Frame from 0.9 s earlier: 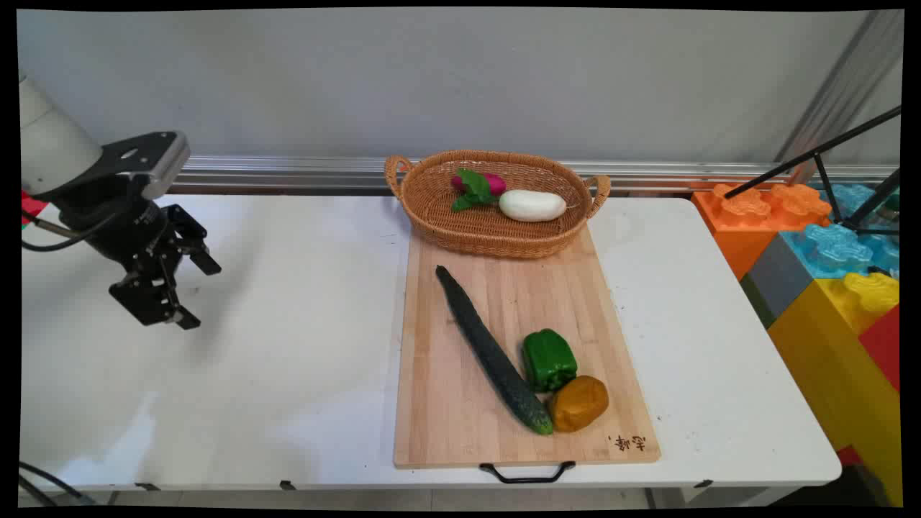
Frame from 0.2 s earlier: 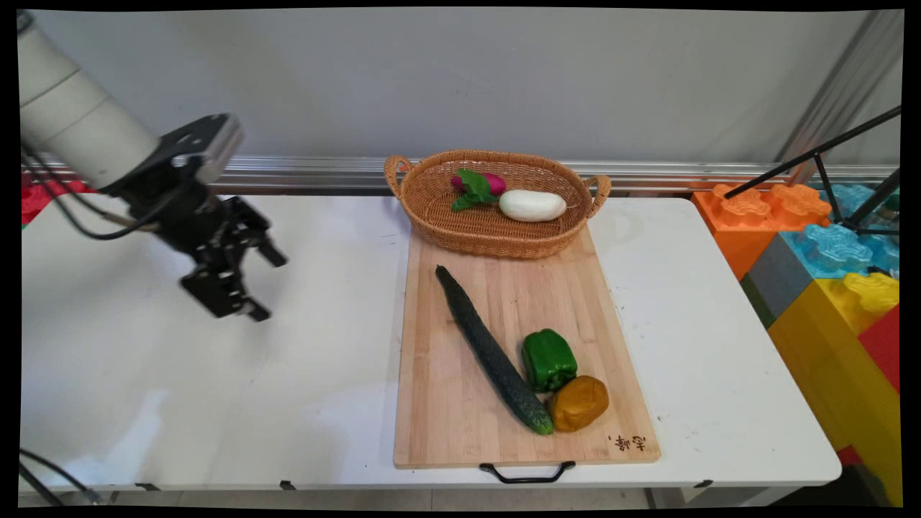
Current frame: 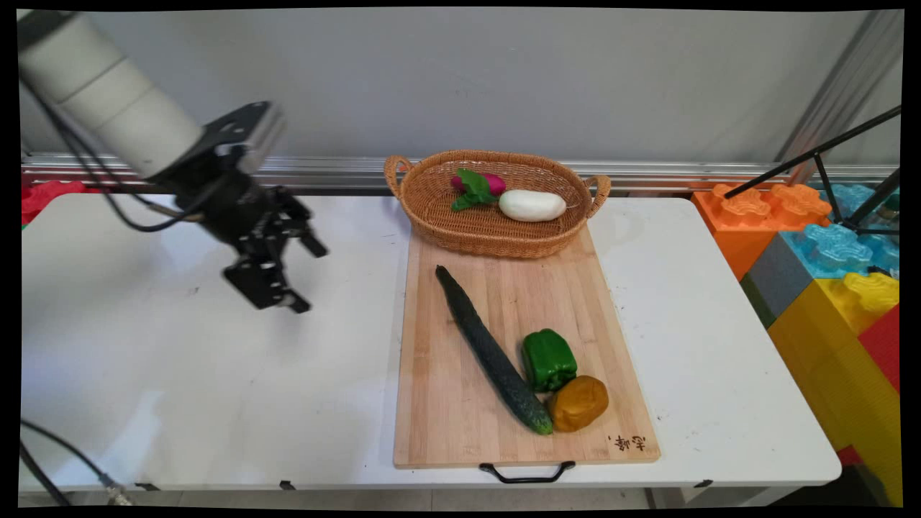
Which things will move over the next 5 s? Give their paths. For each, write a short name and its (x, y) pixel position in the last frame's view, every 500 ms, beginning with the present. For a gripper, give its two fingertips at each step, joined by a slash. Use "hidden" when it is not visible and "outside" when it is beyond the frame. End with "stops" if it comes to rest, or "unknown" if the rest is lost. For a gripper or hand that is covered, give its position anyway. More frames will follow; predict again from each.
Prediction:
dark green cucumber: (494, 355) (494, 355) (494, 355) (494, 355) (494, 355) (502, 361) (473, 354) (449, 339) (506, 221) (511, 183) (508, 157)
yellow-brown potato: (578, 403) (578, 403) (578, 403) (578, 403) (578, 403) (595, 393) stops
black robot gripper: (305, 309)/(324, 252) (378, 317)/(407, 261) (430, 327)/(462, 273) (451, 339)/(484, 290) (462, 347)/(494, 308) (471, 347)/(488, 328) (440, 339)/(458, 320) (412, 324)/(430, 304) (460, 225)/(471, 201) (475, 193)/(481, 171) (485, 171)/(486, 152)

